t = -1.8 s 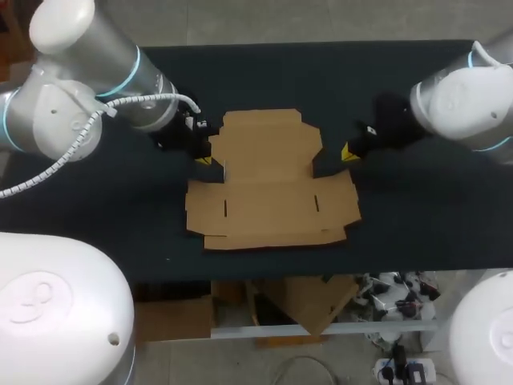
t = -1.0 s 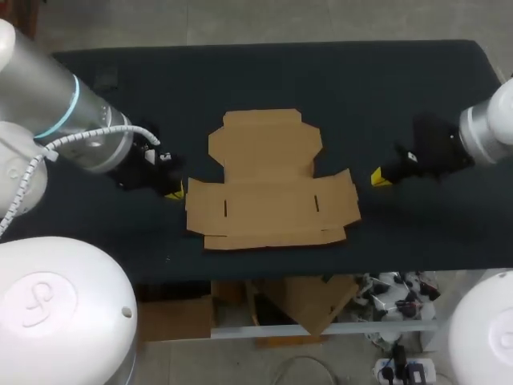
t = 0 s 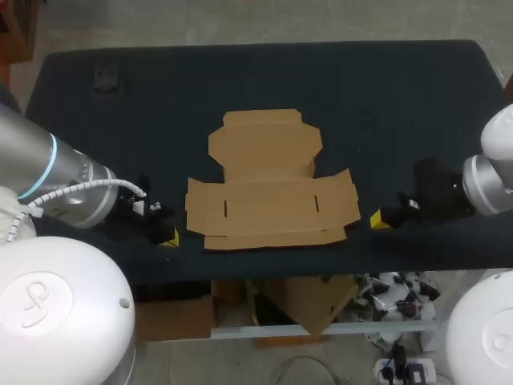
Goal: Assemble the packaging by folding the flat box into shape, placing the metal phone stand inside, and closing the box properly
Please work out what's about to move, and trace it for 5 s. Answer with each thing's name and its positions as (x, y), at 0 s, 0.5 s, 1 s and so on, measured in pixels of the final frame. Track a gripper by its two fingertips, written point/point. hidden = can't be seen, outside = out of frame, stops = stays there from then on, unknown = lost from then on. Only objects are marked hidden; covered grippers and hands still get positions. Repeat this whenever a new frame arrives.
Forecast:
left gripper: (179, 245)/(176, 246) (186, 247)/(184, 248) (189, 250)/(186, 251) (191, 255)/(189, 256) (192, 257)/(189, 258) (193, 258)/(191, 259) (196, 259)/(193, 260) (199, 257)/(196, 258) (204, 255)/(202, 256) (206, 254)/(204, 255) (208, 252)/(206, 254)
right gripper: (370, 226)/(373, 229) (360, 230)/(363, 232) (354, 233)/(356, 235) (350, 237)/(353, 239) (345, 238)/(347, 240) (341, 237)/(344, 240) (340, 237)/(342, 239) (340, 237)/(342, 239) (340, 236)/(342, 238) (338, 235)/(341, 237) (336, 234)/(339, 236)

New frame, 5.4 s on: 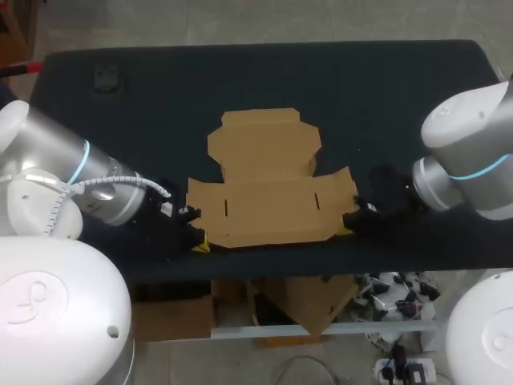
left gripper: (210, 251)/(208, 253) (208, 253)/(205, 254) (207, 253)/(205, 255) (209, 251)/(206, 253) (209, 248)/(206, 249) (211, 245)/(208, 246) (216, 243)/(214, 244) (222, 241)/(219, 243) (224, 242)/(222, 243) stops
right gripper: (335, 233)/(337, 235) (335, 234)/(337, 237) (336, 234)/(339, 236) (336, 231)/(338, 234) (334, 230)/(337, 232) (332, 229)/(335, 231) (330, 228)/(332, 231) (328, 227)/(330, 230) (326, 228)/(328, 230) stops

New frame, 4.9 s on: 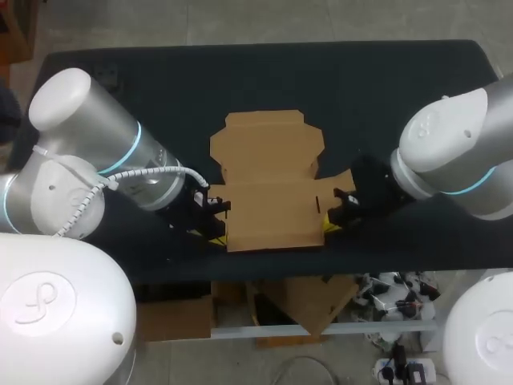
left gripper: (228, 244)/(225, 245) (230, 244)/(227, 246) (231, 245)/(229, 246) (234, 246)/(232, 248) (237, 247)/(235, 248) (239, 247)/(237, 249) (241, 248)/(239, 249) (245, 249)/(243, 250) (248, 251)/(245, 253) stops
right gripper: (323, 230)/(325, 233) (324, 231)/(326, 234) (323, 232)/(326, 235) (322, 233)/(324, 236) (320, 235)/(323, 237) (319, 236)/(322, 238) (319, 237)/(321, 239) (318, 238)/(320, 240) (317, 239)/(320, 241) (316, 240)/(318, 243) (314, 242)/(316, 244)

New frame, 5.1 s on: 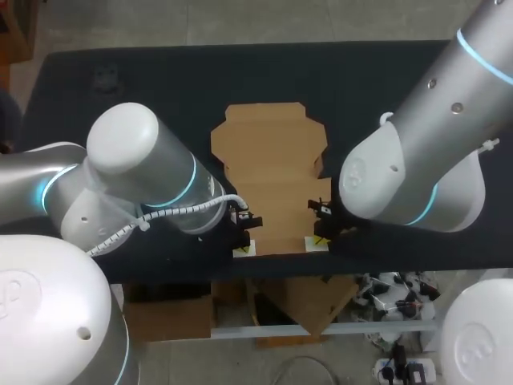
left gripper: (248, 252)/(246, 253) (247, 248)/(245, 249) (238, 237)/(236, 239) (224, 223)/(222, 224) (216, 208)/(204, 211) (212, 187)/(181, 195) (196, 169)/(161, 178) (192, 163)/(158, 172) (193, 153)/(160, 162) (194, 142)/(163, 151) (192, 134)/(162, 144)
right gripper: (313, 242)/(316, 245) (313, 239)/(316, 241) (326, 228)/(328, 231) (346, 213)/(349, 216) (356, 194)/(369, 200) (358, 171)/(387, 182) (361, 151)/(389, 166) (362, 144)/(386, 162) (356, 134)/(378, 155) (346, 132)/(360, 148) (337, 135)/(348, 147)

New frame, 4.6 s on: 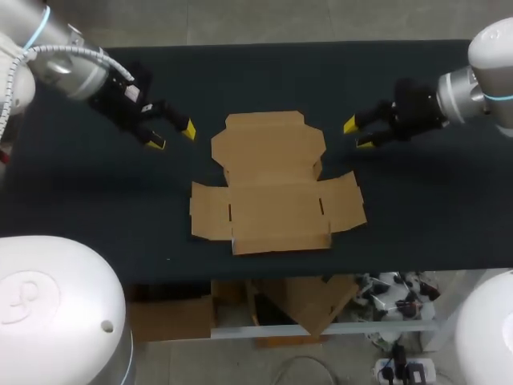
flat brown cardboard box: (275, 187) (275, 187) (275, 187) (275, 187) (275, 187) (275, 187) (274, 186) (273, 184) (275, 178) (281, 174) (280, 169)
left gripper: (194, 140)/(163, 149) (191, 133)/(162, 142) (188, 130)/(159, 140) (182, 132)/(154, 142) (179, 133)/(151, 143) (176, 134)/(148, 145) (174, 137)/(146, 147) (174, 140)/(147, 149) (176, 136)/(151, 145) (171, 136)/(150, 146) (170, 130)/(151, 139)
right gripper: (344, 132)/(357, 147) (335, 136)/(345, 147) (326, 136)/(336, 146) (321, 136)/(331, 147) (315, 134)/(326, 148) (308, 133)/(321, 148) (306, 136)/(314, 144) (307, 137)/(309, 140) (311, 130)/(313, 132) (318, 124)/(320, 127) (319, 119)/(321, 122)

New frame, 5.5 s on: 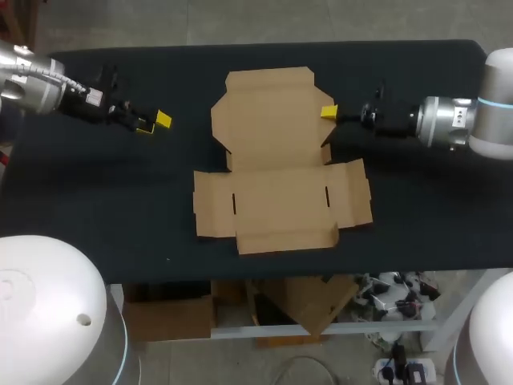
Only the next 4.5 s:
flat brown cardboard box: (279, 164) (277, 157) (275, 150) (272, 145) (269, 141) (267, 138) (264, 135) (264, 133) stops
left gripper: (170, 125)/(153, 132) (186, 118)/(172, 121) (203, 111)/(188, 112) (210, 108)/(197, 104) (221, 105)/(207, 100) (233, 104)/(218, 101) (241, 102)/(227, 101) (242, 101)/(234, 101) (242, 99)/(237, 101) (241, 97)/(239, 99)
right gripper: (321, 114)/(322, 117) (321, 107)/(322, 111) (320, 101)/(321, 104) (317, 96)/(318, 99) (314, 91)/(316, 94) (312, 89)/(314, 92) (309, 85)/(311, 88) (309, 83)/(310, 86) (311, 82)/(311, 86) (317, 80)/(316, 87)

